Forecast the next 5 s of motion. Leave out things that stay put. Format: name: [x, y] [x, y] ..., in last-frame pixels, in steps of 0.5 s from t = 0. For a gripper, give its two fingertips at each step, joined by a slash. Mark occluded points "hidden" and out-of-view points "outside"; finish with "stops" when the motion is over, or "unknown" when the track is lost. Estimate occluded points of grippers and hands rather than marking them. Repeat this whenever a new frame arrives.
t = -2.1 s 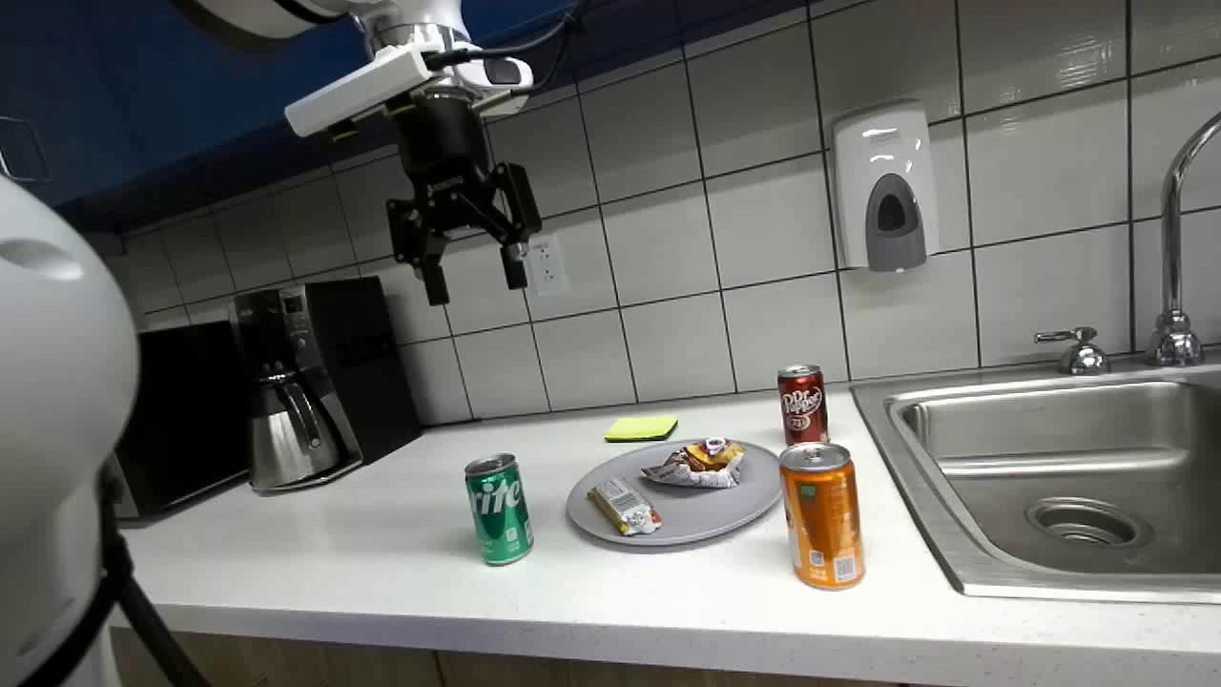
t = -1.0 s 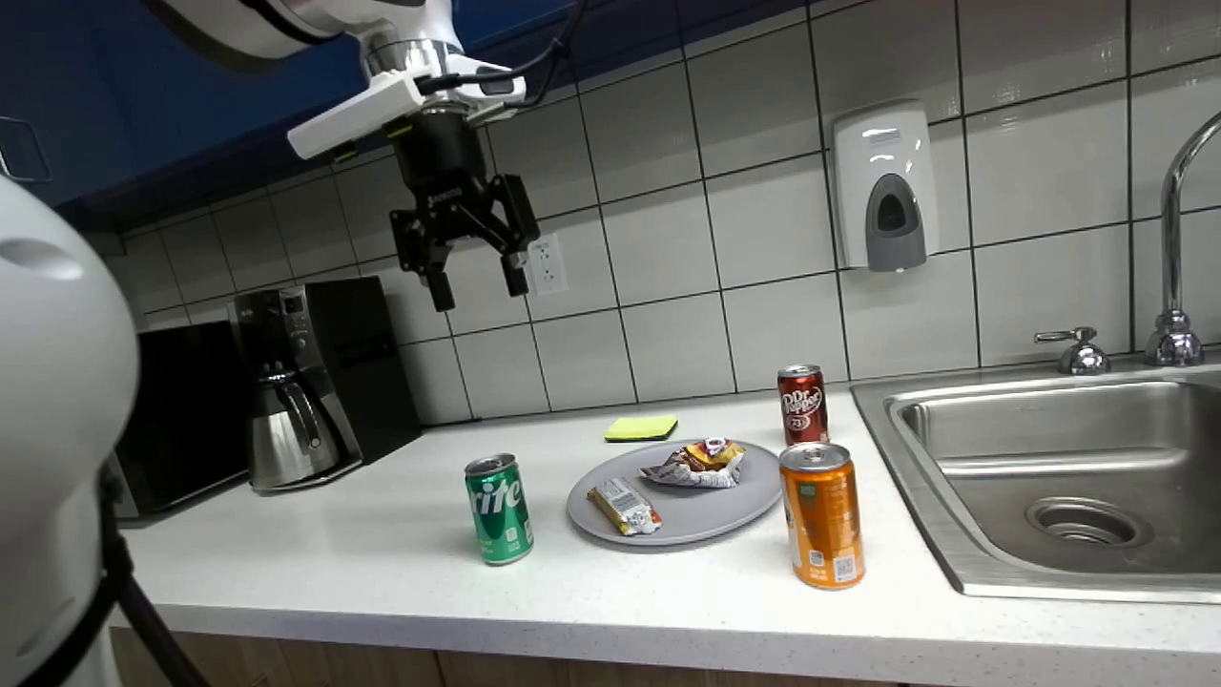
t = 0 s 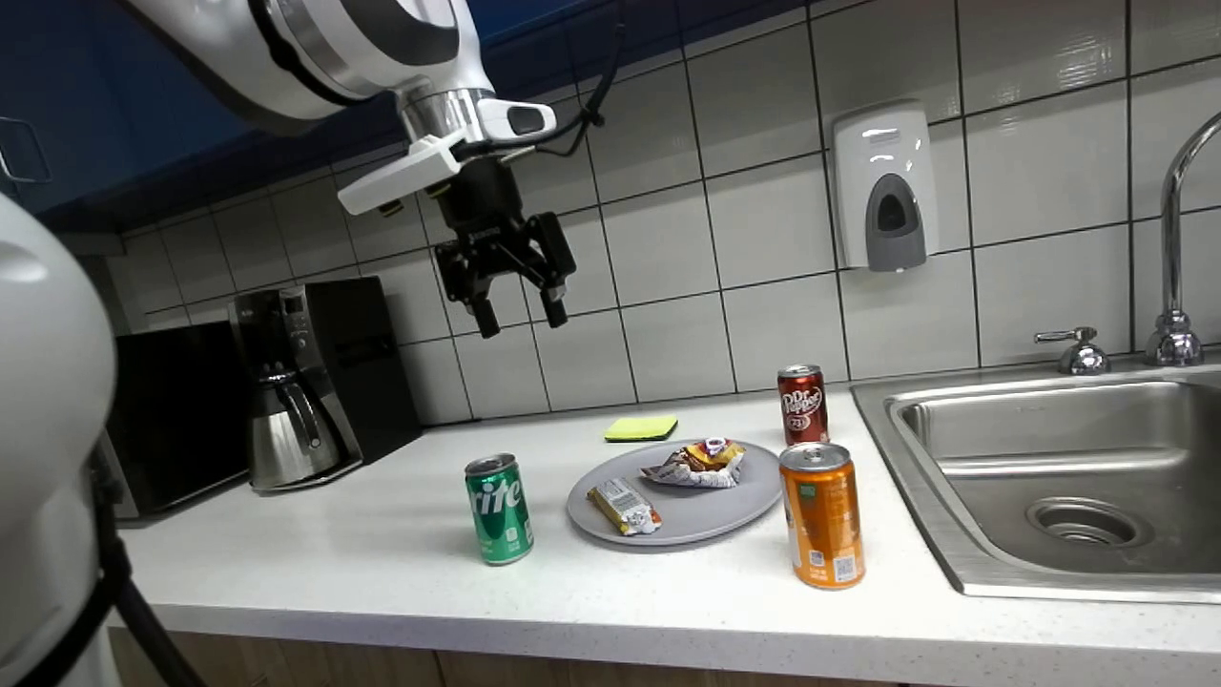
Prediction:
gripper: [560, 324]/[494, 335] [601, 344]/[537, 352] [634, 359]/[573, 366] [655, 370]/[601, 372] [677, 387]/[627, 386] [689, 410]/[640, 407] [695, 430]/[648, 426] [703, 442]/[656, 436] [710, 447]/[664, 439] [709, 453]/[673, 446] [697, 456]/[689, 454]

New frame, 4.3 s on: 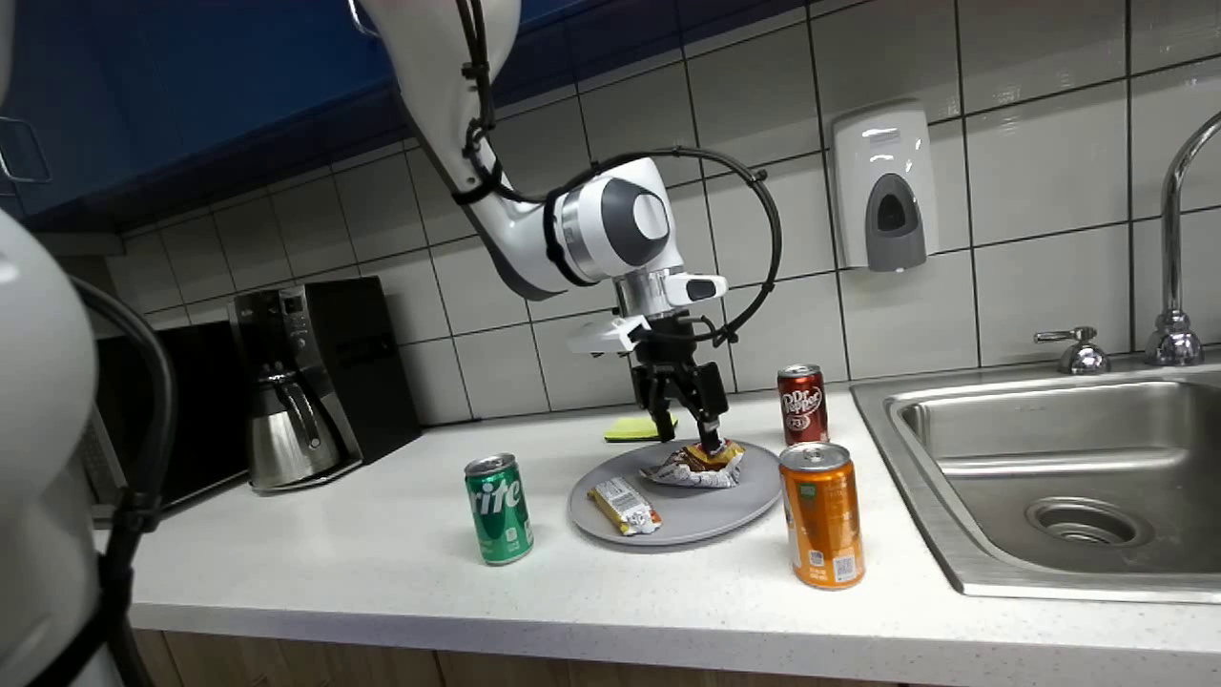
brown and yellow chip bag: [696, 466] [691, 460] [685, 453] [675, 444] [645, 420] [607, 421] [574, 423] [569, 435] [564, 446] stops
gripper: [712, 449]/[668, 442] [703, 456]/[682, 452] [694, 454]/[693, 454] [679, 434]/[679, 434] [648, 412]/[648, 412] [606, 408]/[606, 408] [573, 416]/[572, 416] [557, 426]/[557, 426] [559, 434]/[555, 435] [571, 423]/[544, 428] [582, 398]/[540, 406]

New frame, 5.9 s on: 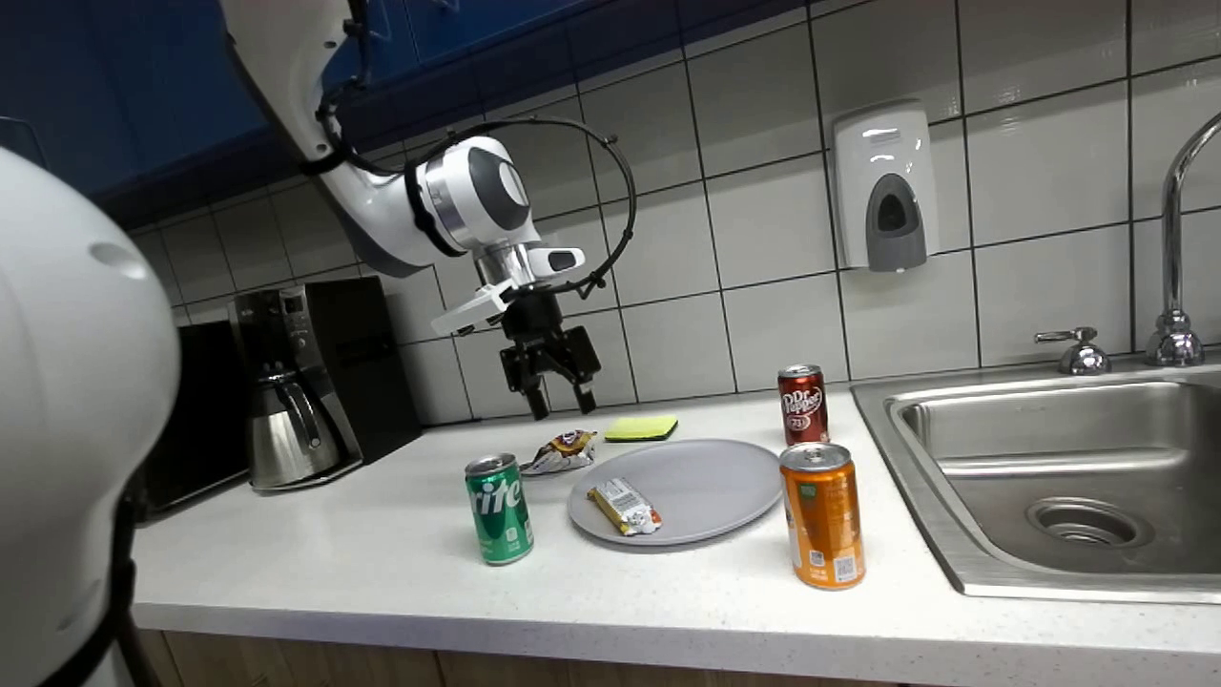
gripper: [589, 410]/[542, 417] [610, 428]/[557, 434] [625, 435]/[563, 445] [630, 437]/[561, 452] [638, 452]/[564, 469] [639, 472]/[564, 490] [640, 485]/[564, 502] [647, 489]/[571, 507] [656, 488]/[582, 505] [656, 493]/[597, 507] [647, 498]/[614, 506]

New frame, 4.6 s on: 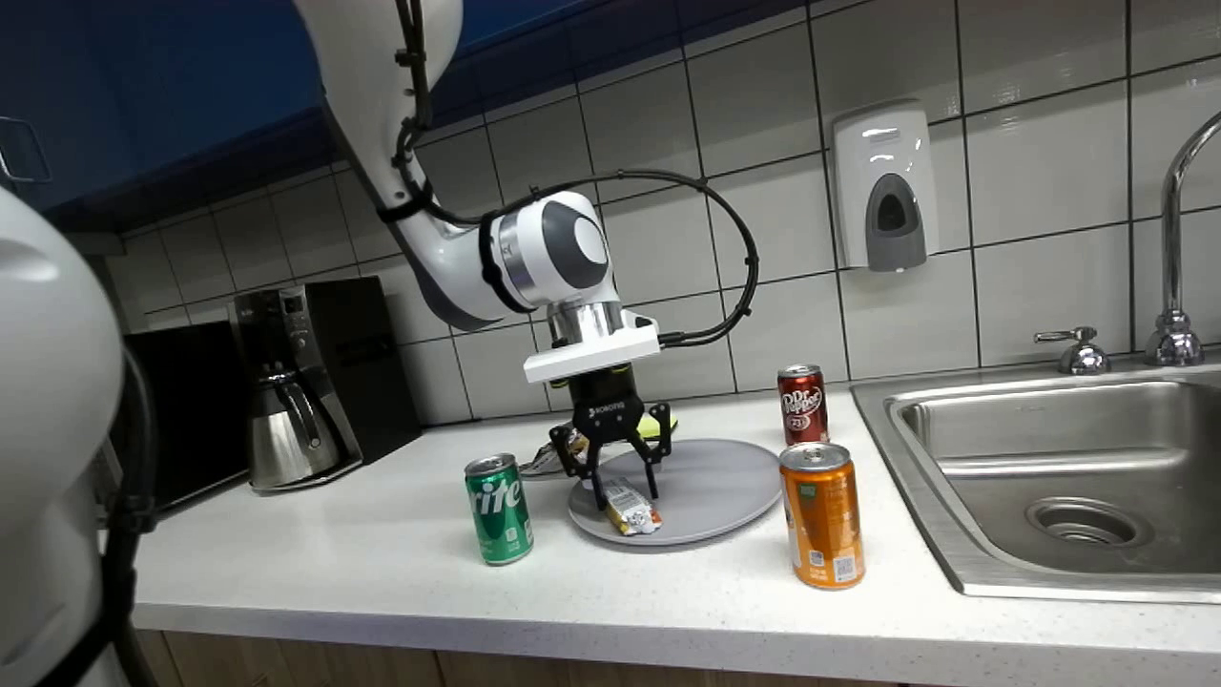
wrapped snack bar: [628, 506] [630, 499] [632, 492] [634, 458] [659, 423] [688, 398] [713, 385] [729, 383] [730, 389] [732, 397] [738, 415]
gripper: [654, 496]/[603, 508] [647, 498]/[614, 506] [647, 486]/[615, 494] [646, 451]/[615, 459] [673, 416]/[642, 424] [704, 393]/[674, 401] [726, 380]/[698, 388] [744, 377]/[716, 384] [741, 380]/[715, 387] [744, 394]/[718, 401] [755, 403]/[729, 410]

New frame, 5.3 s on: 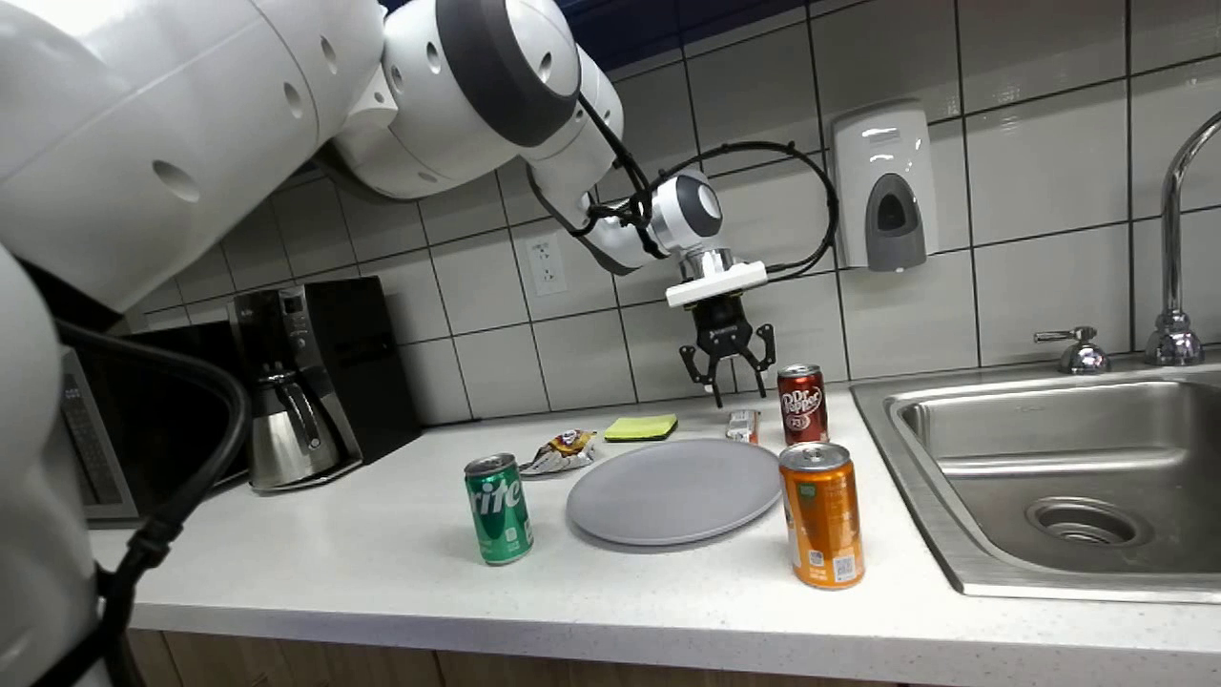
gripper: [762, 399]/[724, 409] [771, 387]/[715, 401] [756, 374]/[701, 388] [728, 377]/[673, 389] [706, 384]/[649, 394] [692, 396]/[631, 403] [704, 408]/[638, 414] [729, 411]/[660, 416] [773, 409]/[697, 414] [817, 407]/[737, 411] [839, 400]/[759, 405]

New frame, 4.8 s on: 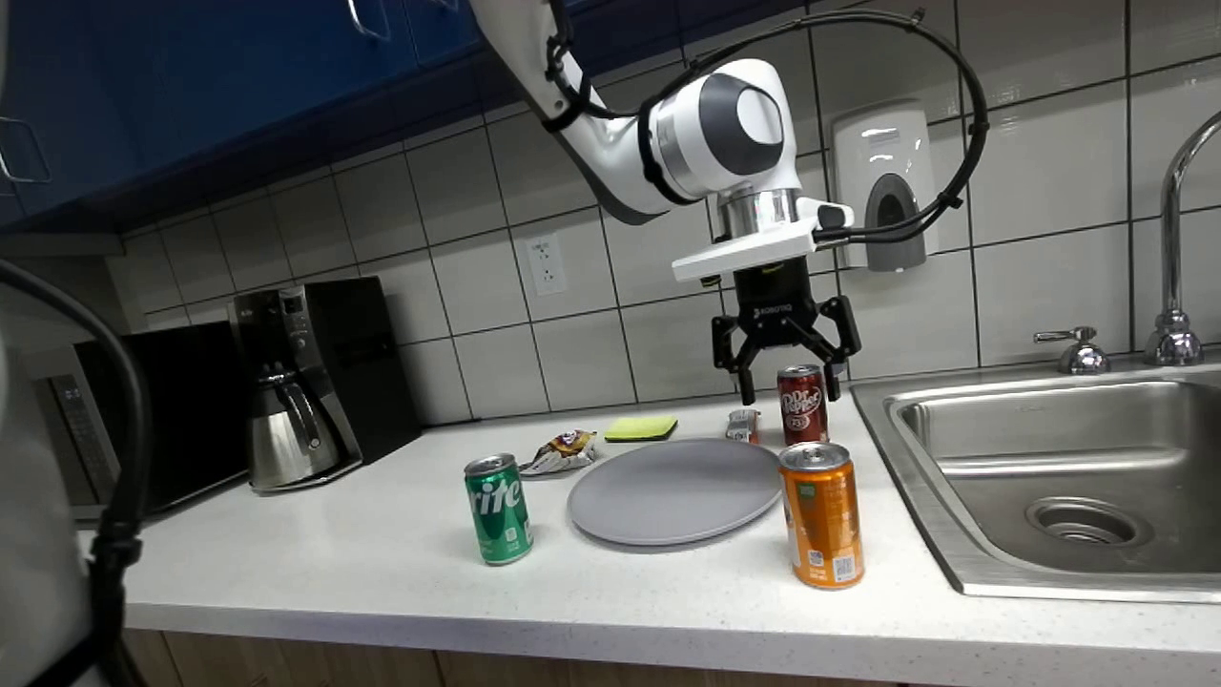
red Dr Pepper can: [803, 406] [803, 406] [803, 406] [803, 406] [803, 406] [803, 406] [803, 406] [801, 404] [793, 392] [766, 390] [720, 400]
gripper: [833, 402]/[753, 407] [845, 396]/[766, 402] [849, 390]/[773, 398] [841, 400]/[769, 407] [840, 396]/[770, 404] [841, 396]/[773, 404] [839, 396]/[773, 404] [829, 401]/[785, 407] [824, 390]/[780, 396] [796, 381]/[753, 387] [744, 391]/[703, 396]

